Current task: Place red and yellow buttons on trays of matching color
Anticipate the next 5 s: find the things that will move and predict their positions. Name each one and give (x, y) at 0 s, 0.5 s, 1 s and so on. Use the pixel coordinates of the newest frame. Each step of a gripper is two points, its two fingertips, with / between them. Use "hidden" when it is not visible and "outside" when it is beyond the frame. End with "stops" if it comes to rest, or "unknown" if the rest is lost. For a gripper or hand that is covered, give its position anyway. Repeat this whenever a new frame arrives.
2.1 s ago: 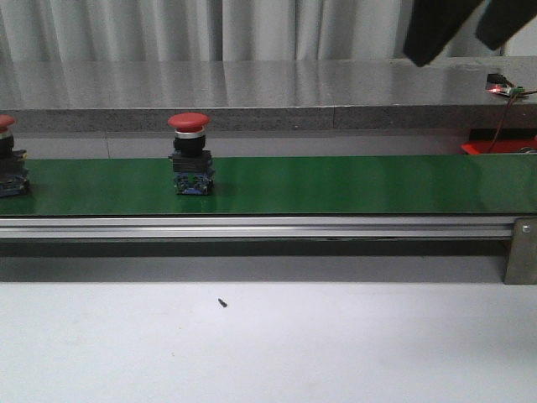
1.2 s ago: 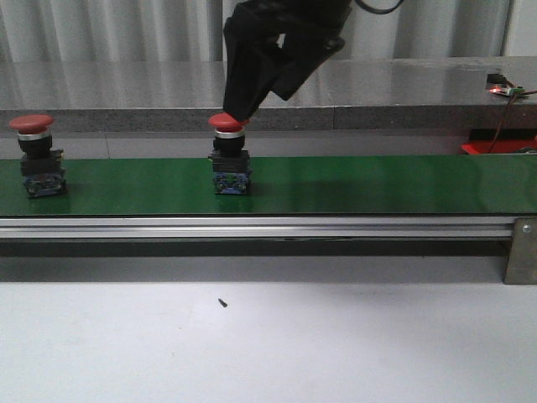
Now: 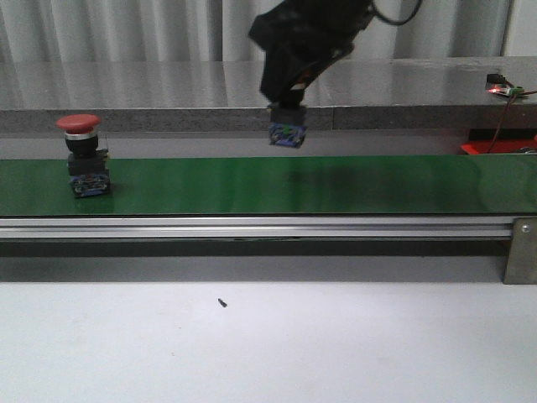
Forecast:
red mushroom push button: (288, 108) (472, 50) hidden hidden hidden hidden hidden hidden hidden hidden hidden
red mushroom push button: (85, 156) (107, 156) (127, 156) (149, 155) (174, 155) (196, 155) (218, 155) (239, 154) (258, 154) (281, 154) (302, 154)
robot's right gripper: (270, 103)/(292, 97) (452, 38)/(477, 37) outside outside outside outside outside outside (448, 98)/(490, 92) (338, 110)/(379, 105) (304, 142)/(345, 141)

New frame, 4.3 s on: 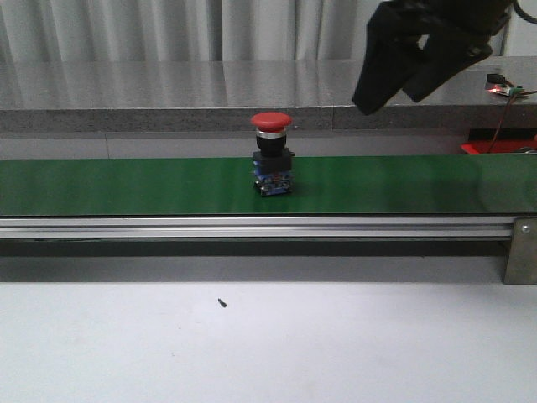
red mushroom push button: (273, 154) (293, 154) (315, 154) (322, 146) (463, 118) hidden hidden hidden hidden hidden hidden
robot's right gripper: (374, 105)/(414, 99) (312, 136)/(353, 133) (300, 144)/(341, 144) (307, 135)/(333, 134) (439, 73)/(466, 76) outside outside outside outside outside outside

